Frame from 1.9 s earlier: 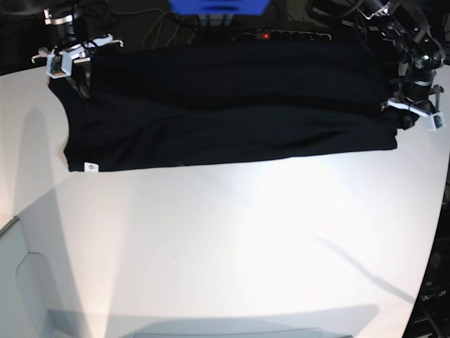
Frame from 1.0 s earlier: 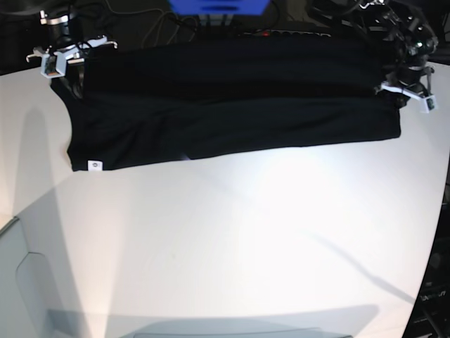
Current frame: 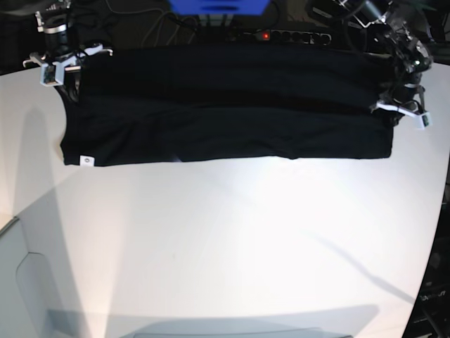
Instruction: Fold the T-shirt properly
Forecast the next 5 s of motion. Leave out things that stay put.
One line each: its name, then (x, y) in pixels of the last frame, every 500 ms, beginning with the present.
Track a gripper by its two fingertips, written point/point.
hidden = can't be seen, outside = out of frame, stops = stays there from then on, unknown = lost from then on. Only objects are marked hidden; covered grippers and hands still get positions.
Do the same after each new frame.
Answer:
robot's left gripper: (388, 121)/(387, 121) (388, 121)/(388, 121) (389, 121)/(388, 121) (389, 121)/(388, 121) (394, 117)/(393, 117) (396, 113)/(394, 114) (406, 108)/(392, 113) (411, 88)/(397, 94) (427, 112)/(414, 120) (407, 115)/(394, 123) (398, 102)/(397, 102)
robot's right gripper: (77, 98)/(76, 98) (82, 81)/(80, 81) (81, 68)/(79, 69) (85, 69)/(83, 69) (76, 91)/(75, 91) (77, 93)/(76, 93) (80, 96)/(71, 97) (74, 105)/(64, 106) stops

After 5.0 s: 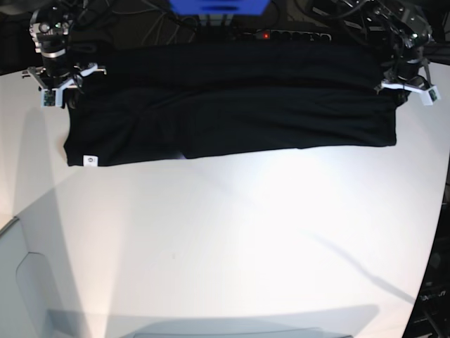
black T-shirt: (226, 100) (226, 100) (226, 100) (226, 100) (235, 97) (237, 96) (236, 97) (234, 99) (224, 107) (215, 115) (199, 119)
robot's left gripper: (398, 102)/(397, 102) (405, 85)/(401, 87) (417, 77)/(401, 87) (400, 102)/(381, 108) (410, 80)/(393, 88) (409, 84)/(393, 93) (402, 92)/(392, 97) (396, 97)/(394, 98) (387, 115)/(385, 116) (389, 129)/(387, 130) (304, 143)/(301, 142)
robot's right gripper: (76, 105)/(66, 106) (76, 105)/(66, 106) (76, 105)/(66, 106) (76, 105)/(66, 106) (76, 106)/(66, 106) (76, 107)/(66, 107) (85, 109)/(75, 110) (134, 111)/(124, 114) (119, 132)/(110, 133) stops

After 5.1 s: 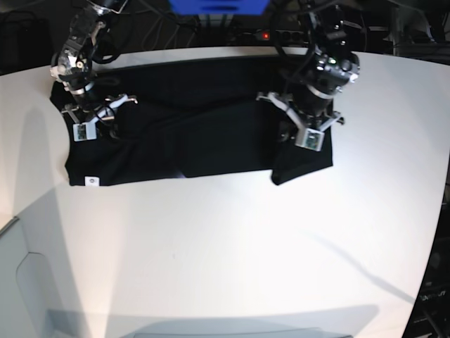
black T-shirt: (195, 119) (186, 119) (179, 119) (178, 119) (178, 119) (178, 119) (178, 119) (176, 119) stops
robot's left gripper: (282, 138)/(279, 137) (234, 145)/(231, 143) (202, 129)/(199, 128) (194, 130)/(191, 128) (204, 142)/(182, 127) (286, 154)/(261, 146) (252, 130)/(228, 119) (194, 108)/(175, 89) (287, 134)/(265, 123) (342, 136)/(321, 133) (343, 134)/(322, 131)
robot's right gripper: (120, 130)/(111, 131) (120, 131)/(111, 132) (120, 131)/(111, 132) (120, 131)/(111, 132) (120, 131)/(111, 132) (120, 131)/(111, 132) (120, 131)/(111, 132) (119, 131)/(110, 132) (101, 128)/(87, 129) (69, 140)/(53, 138) (77, 132)/(62, 130)

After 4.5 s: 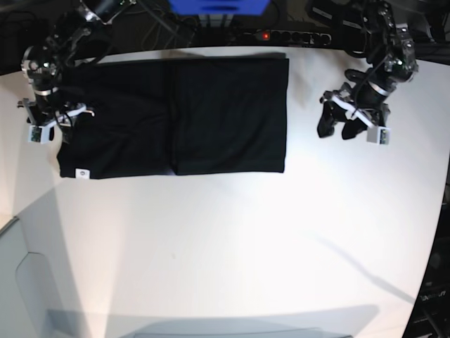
black T-shirt: (173, 118) (173, 118) (173, 119) (173, 120) (177, 120) (193, 118) (212, 120) (230, 122) (245, 124) stops
robot's left gripper: (342, 136)/(321, 133) (343, 134)/(322, 131) (343, 126)/(323, 125) (338, 130)/(319, 130) (310, 142)/(291, 142) (300, 145)/(281, 143) (300, 145)/(281, 143) (301, 143)/(282, 141) (302, 144)/(283, 141) (323, 145)/(303, 142) (409, 138)/(390, 142)
robot's right gripper: (69, 140)/(53, 138) (77, 132)/(62, 130) (73, 133)/(71, 133) (70, 142)/(68, 141) (89, 148)/(87, 148) (159, 147)/(156, 148) (253, 134)/(251, 137) (289, 132)/(288, 134) (303, 138)/(302, 141) (303, 141)/(302, 144) (307, 129)/(292, 153)

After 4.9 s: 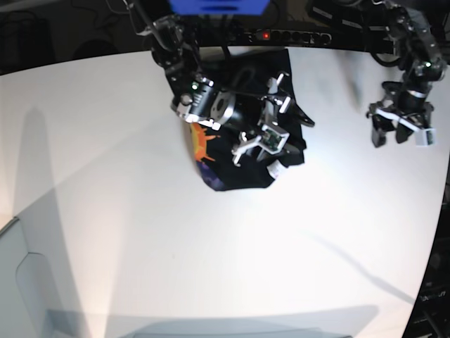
robot's left gripper: (397, 141)/(377, 144) (425, 131)/(407, 138) (425, 131)/(407, 137) (424, 128)/(406, 134) (422, 124)/(403, 130) (421, 124)/(402, 130) (421, 124)/(402, 130) (421, 125)/(402, 131) (421, 125)/(402, 131) (421, 124)/(402, 130) (427, 122)/(408, 129)
robot's right gripper: (310, 125)/(296, 149) (242, 124)/(223, 142) (241, 106)/(222, 124) (259, 104)/(256, 109) (276, 92)/(271, 100) (269, 95)/(257, 113) (255, 106)/(242, 123) (260, 99)/(259, 101) (286, 67)/(285, 68) (281, 62)/(279, 68) (255, 101)/(243, 118)

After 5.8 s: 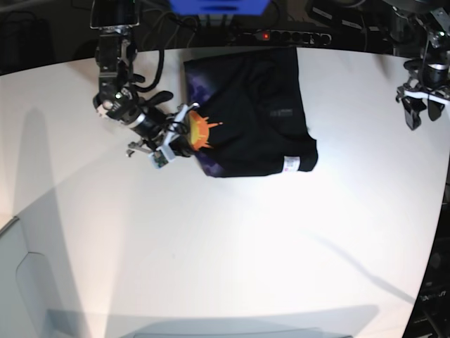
black T-shirt: (249, 115) (249, 115) (243, 121) (237, 127) stops
robot's left gripper: (430, 119)/(411, 126) (430, 119)/(411, 126) (429, 114)/(410, 121) (425, 114)/(406, 121) (421, 124)/(401, 130) (428, 117)/(408, 124) (428, 117)/(408, 123) (427, 116)/(408, 123) (423, 116)/(404, 124) (377, 133)/(351, 137) (319, 133)/(295, 135)
robot's right gripper: (191, 153)/(189, 154) (201, 172)/(199, 174) (212, 166)/(210, 168) (187, 187)/(184, 188) (239, 121)/(237, 123) (245, 126)/(243, 128) (242, 125)/(240, 126) (294, 94)/(293, 97) (228, 115)/(226, 117) (208, 107)/(206, 109) (194, 124)/(189, 128)

